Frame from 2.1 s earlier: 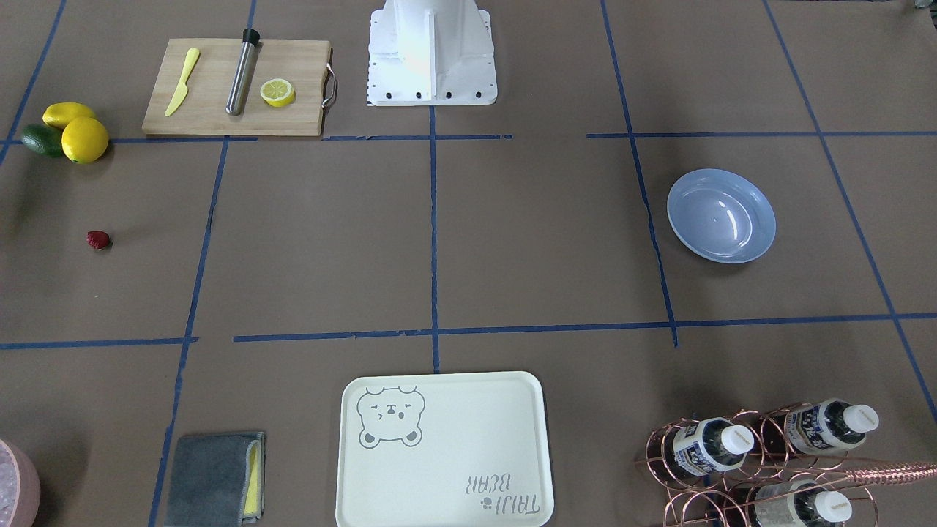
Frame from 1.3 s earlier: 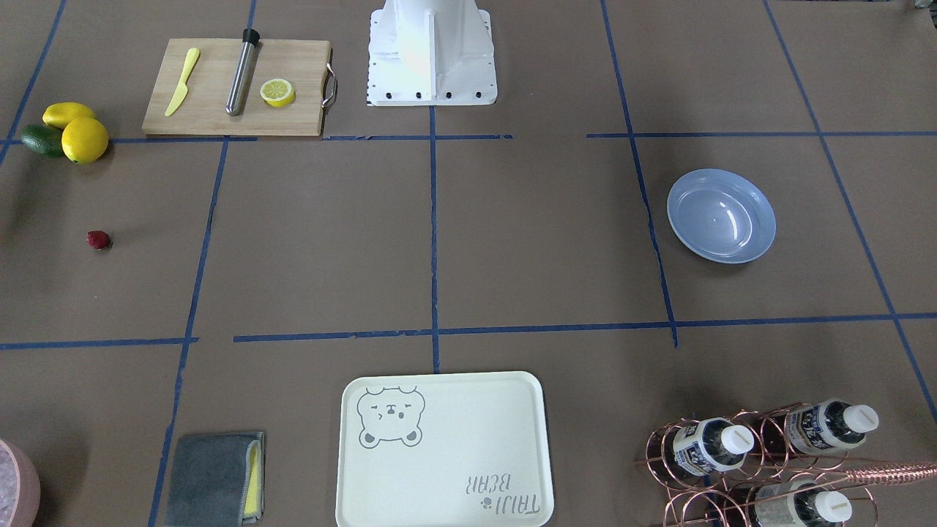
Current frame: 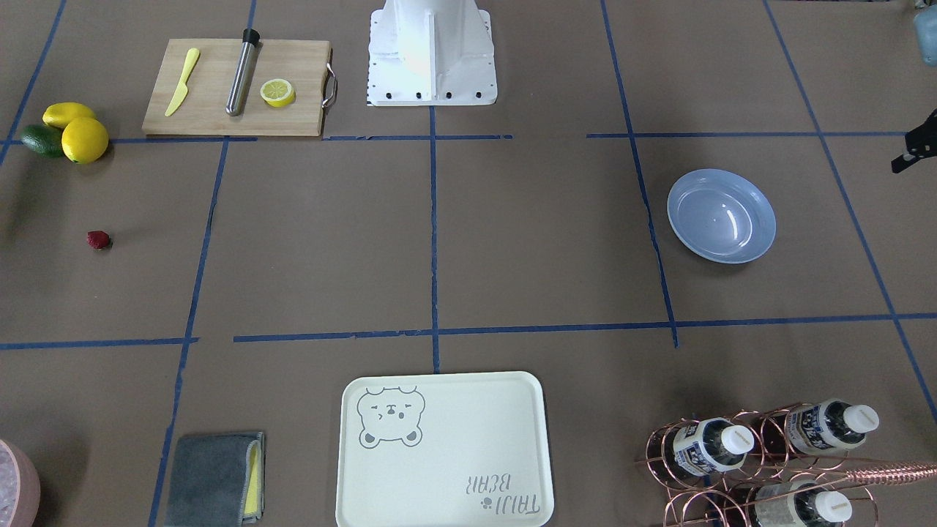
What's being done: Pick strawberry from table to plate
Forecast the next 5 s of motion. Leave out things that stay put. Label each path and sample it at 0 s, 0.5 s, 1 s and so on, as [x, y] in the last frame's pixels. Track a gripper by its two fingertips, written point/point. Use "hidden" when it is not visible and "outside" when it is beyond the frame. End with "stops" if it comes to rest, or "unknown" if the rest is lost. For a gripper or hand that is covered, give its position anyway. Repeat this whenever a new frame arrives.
blue plate: [720, 215] [720, 215] [720, 215] [720, 215] [720, 215] [720, 215] [720, 215] [708, 215] [664, 213] [621, 211] [538, 217]
robot's left gripper: outside/[895, 169] [839, 205]/[796, 179] [803, 218]/[765, 194] [795, 229]/[760, 207] [786, 232]/[757, 214] [780, 233]/[757, 218] [774, 231]/[757, 220] [767, 231]/[752, 221] [752, 225]/[749, 223] [695, 215]/[692, 214] [526, 199]/[524, 199]

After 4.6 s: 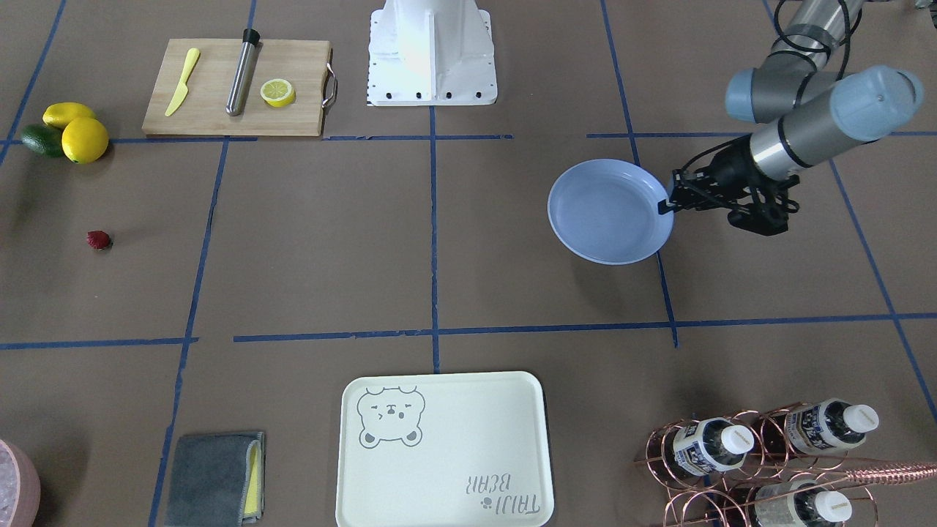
blue plate: [611, 211] [516, 218] [426, 225] stops
red strawberry: [98, 240] [98, 240] [98, 240] [98, 240] [98, 240] [98, 240] [98, 240] [98, 240] [98, 240] [99, 240] [122, 235]
robot's left gripper: [664, 211]/[661, 211] [498, 198]/[495, 198] [471, 206]/[469, 207] [476, 208]/[473, 208] [488, 199]/[463, 204] [490, 192]/[464, 195] stops
robot's right gripper: outside outside outside outside outside [44, 206]/outside [107, 226]/[55, 232] [114, 233]/[63, 238] [115, 236]/[67, 241] [111, 239]/[76, 243] [112, 239]/[95, 241]

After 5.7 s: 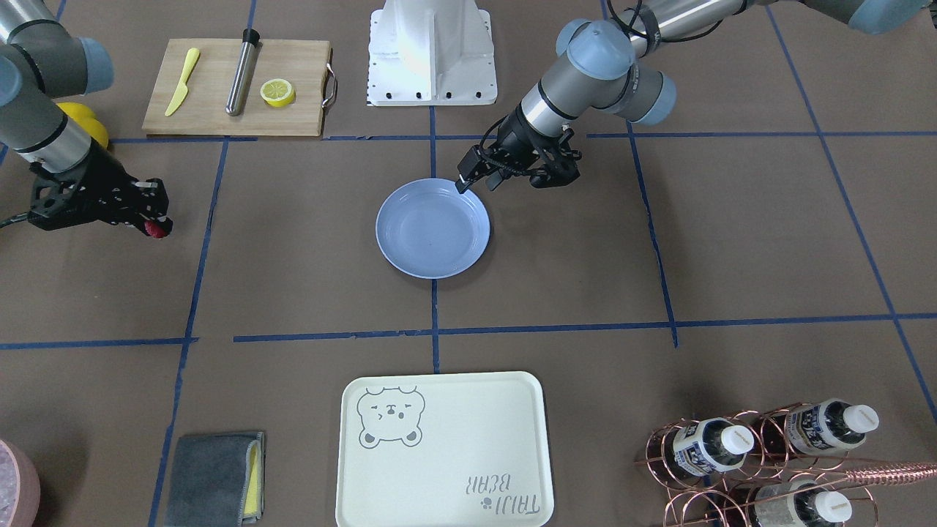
red strawberry: [155, 227] [299, 224] [438, 221] [436, 227] stops
robot's left gripper: [494, 185]/[466, 186] [548, 192]/[519, 192] [609, 192]/[574, 192] [615, 193]/[580, 192] [616, 194]/[582, 194] [617, 196]/[583, 197] [629, 198]/[594, 197] [690, 207]/[649, 200] [824, 218]/[772, 203] outside/[882, 167] outside/[913, 145]
robot's right gripper: [239, 221]/[224, 223] [362, 207]/[347, 207] [443, 224]/[428, 222] [443, 230]/[428, 226] [436, 231]/[420, 227] [443, 232]/[414, 224] [425, 215]/[378, 205] [279, 190]/[225, 187] [106, 204]/[41, 210] outside outside

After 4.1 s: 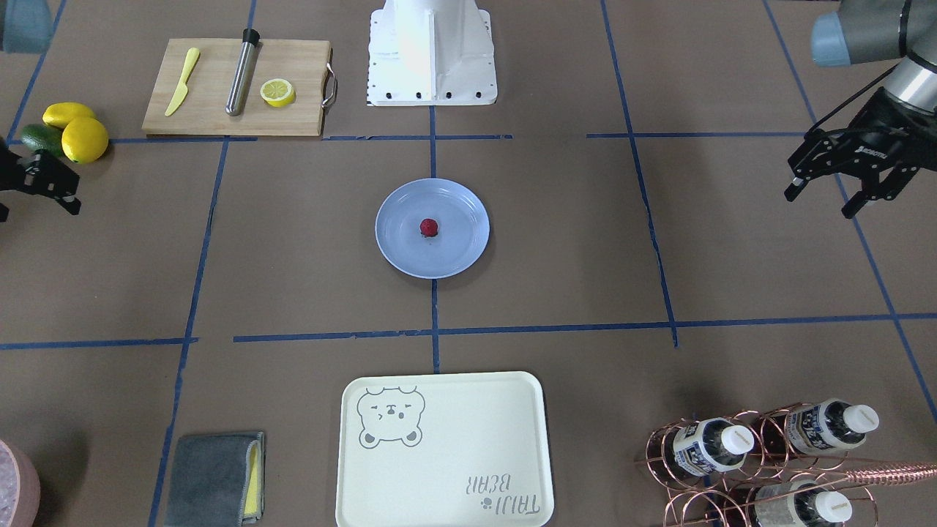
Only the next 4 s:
robot's left gripper: [839, 216]/[785, 200] outside/[889, 165] outside/[915, 142] outside outside outside outside stops
robot's right gripper: [88, 208]/[22, 214] outside outside outside outside outside outside stops

